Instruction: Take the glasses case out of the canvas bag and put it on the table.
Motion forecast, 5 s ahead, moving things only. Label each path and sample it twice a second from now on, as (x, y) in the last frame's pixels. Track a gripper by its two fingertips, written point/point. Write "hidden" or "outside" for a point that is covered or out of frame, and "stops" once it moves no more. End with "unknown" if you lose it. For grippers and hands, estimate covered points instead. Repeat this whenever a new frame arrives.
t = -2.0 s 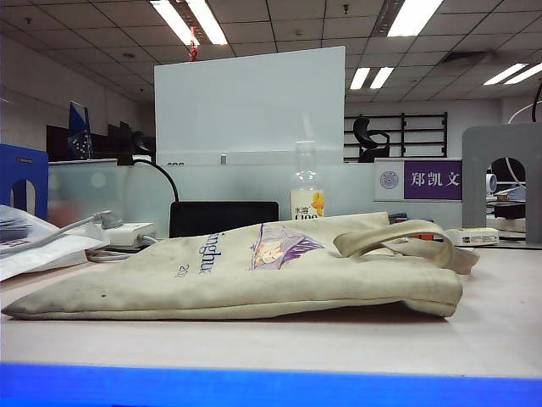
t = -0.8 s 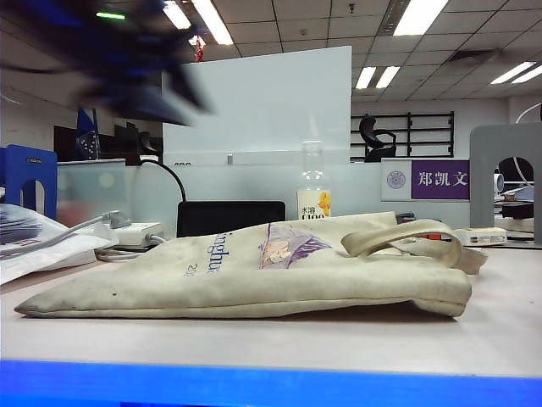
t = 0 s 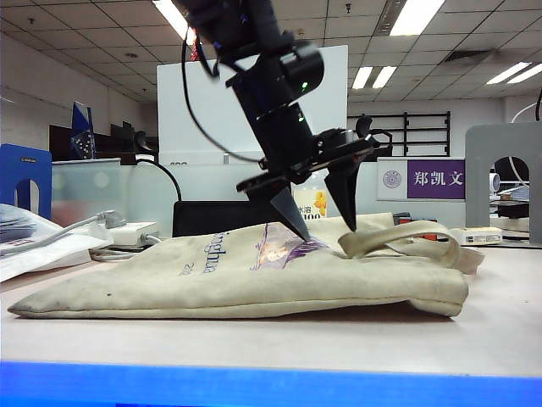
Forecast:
cream canvas bag: (258, 273) (258, 275) (265, 265) (279, 254) (286, 239) (285, 226) (280, 225) (278, 225) (280, 240) (271, 263) (271, 263)
robot's left gripper: (316, 241)/(363, 231) (362, 268)/(414, 256) (389, 182)/(393, 180) (382, 66)/(385, 63) outside outside outside outside outside outside (369, 1)/outside
robot's right gripper: outside outside outside outside (530, 163)/(530, 165) (472, 121)/(473, 122) (433, 187)/(433, 189) (352, 102)/(353, 104) (342, 64)/(357, 90) outside/(333, 35) outside

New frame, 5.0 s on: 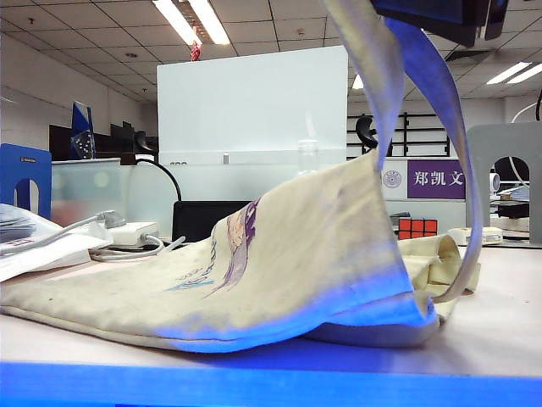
cream canvas bag: (271, 263) (271, 263) (271, 263) (271, 263) (271, 263) (279, 252) (281, 234) (263, 217) (240, 213) (197, 204) (161, 187)
robot's left gripper: outside (365, 77)/(397, 42) (308, 56)/outside (331, 52)/outside (398, 5)/outside outside outside outside outside outside outside
robot's right gripper: outside outside outside outside outside (360, 40)/(382, 83) (379, 127)/(404, 155) (273, 160)/(326, 196) (269, 249)/(334, 272) (164, 283)/(235, 298) (228, 159)/(281, 179)

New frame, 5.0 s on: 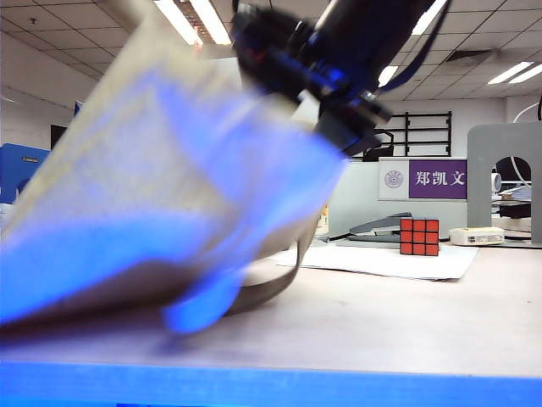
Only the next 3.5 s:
cream canvas bag: (161, 187) (167, 218) (177, 216) (197, 237) (217, 261) stops
blue glasses case: hidden (424, 178) (470, 252) (455, 269) (445, 270) (441, 270) stops
robot's left gripper: outside (62, 66)/(65, 66) (162, 4)/(164, 2) outside outside outside outside outside
robot's right gripper: (228, 160)/(280, 179) (415, 169)/(456, 172) (463, 263)/(506, 266) (398, 209)/(446, 236) outside outside outside outside

